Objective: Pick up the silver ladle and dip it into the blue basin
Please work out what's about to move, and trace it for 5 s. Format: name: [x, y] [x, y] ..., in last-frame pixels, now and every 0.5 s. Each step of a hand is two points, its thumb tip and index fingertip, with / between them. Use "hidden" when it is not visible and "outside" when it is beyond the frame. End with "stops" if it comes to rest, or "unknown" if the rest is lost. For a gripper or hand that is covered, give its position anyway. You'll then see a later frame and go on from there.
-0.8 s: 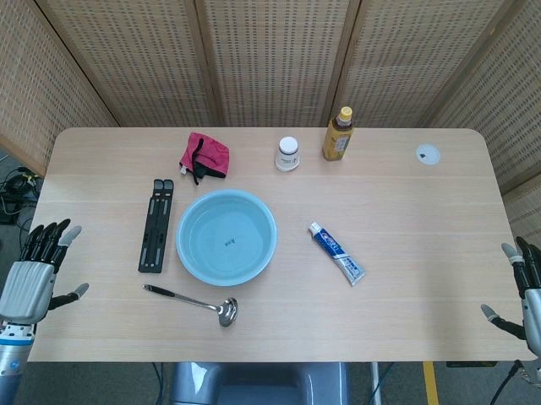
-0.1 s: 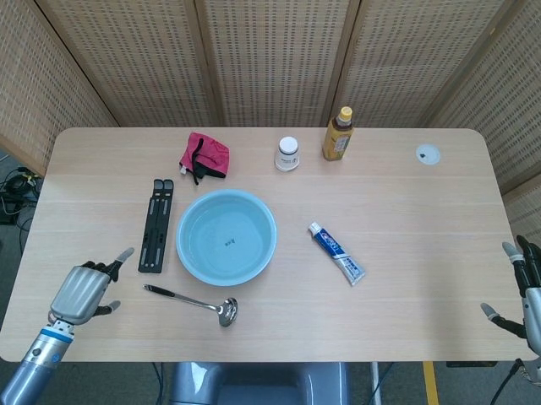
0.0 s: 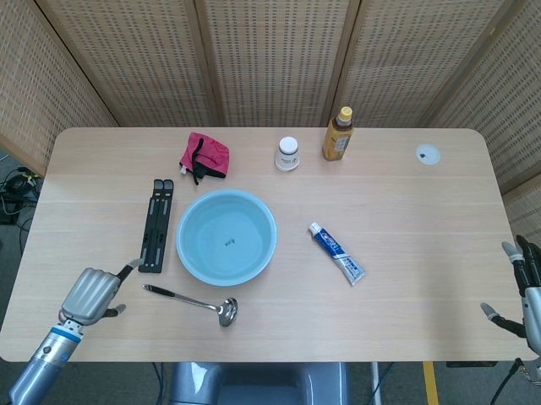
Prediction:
silver ladle: [195, 302] [195, 302] [195, 302] [195, 302] [195, 302] [195, 306] [193, 307] [192, 303] [199, 287] [211, 242] [215, 228]
left robot hand: [124, 306]/[141, 260] [151, 305]/[162, 279] [166, 303]/[176, 285] [171, 302]/[180, 287] [172, 301]/[181, 288] [172, 301]/[181, 288] [171, 299]/[180, 287] [169, 295]/[177, 282] [173, 277]/[183, 263] [184, 234]/[193, 220] [191, 221]/[199, 208]

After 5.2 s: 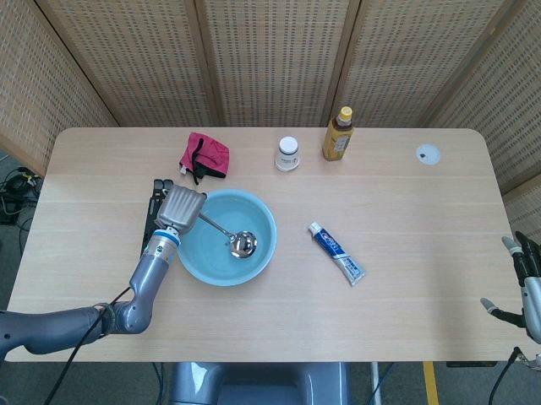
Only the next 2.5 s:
silver ladle: [216, 226] [221, 229] [221, 231] [221, 227] [215, 217] [216, 213]
left robot hand: [194, 219]/[201, 207] [202, 223]/[210, 210] [205, 227]/[212, 214] [201, 222]/[209, 208] [195, 208]/[203, 196] [194, 203]/[201, 191]

